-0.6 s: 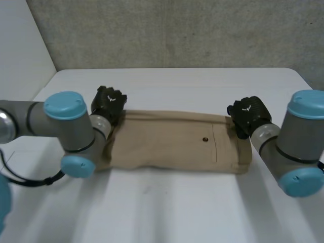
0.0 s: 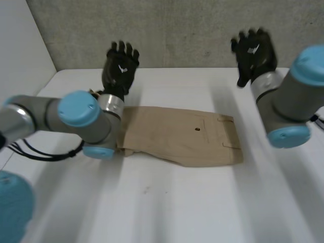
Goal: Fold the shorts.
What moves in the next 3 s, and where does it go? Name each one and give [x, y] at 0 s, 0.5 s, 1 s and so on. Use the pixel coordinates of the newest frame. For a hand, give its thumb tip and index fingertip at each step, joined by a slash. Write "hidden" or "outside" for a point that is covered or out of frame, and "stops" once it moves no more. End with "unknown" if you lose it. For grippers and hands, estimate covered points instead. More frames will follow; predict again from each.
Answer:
tan shorts: [171, 135] [171, 135] [175, 137] [182, 139] [183, 144] [183, 148] [183, 152]
left robot hand: [127, 93]/[136, 51] [107, 143]/[113, 97] [103, 153]/[109, 105] [104, 153]/[110, 104] [122, 158]/[127, 112] [144, 165]/[149, 122] [163, 171]/[166, 130]
right robot hand: [240, 85]/[233, 40] [234, 151]/[222, 115] [196, 164]/[188, 139] [151, 162]/[147, 151] [161, 163]/[156, 146] [185, 164]/[177, 137] [205, 166]/[194, 130]

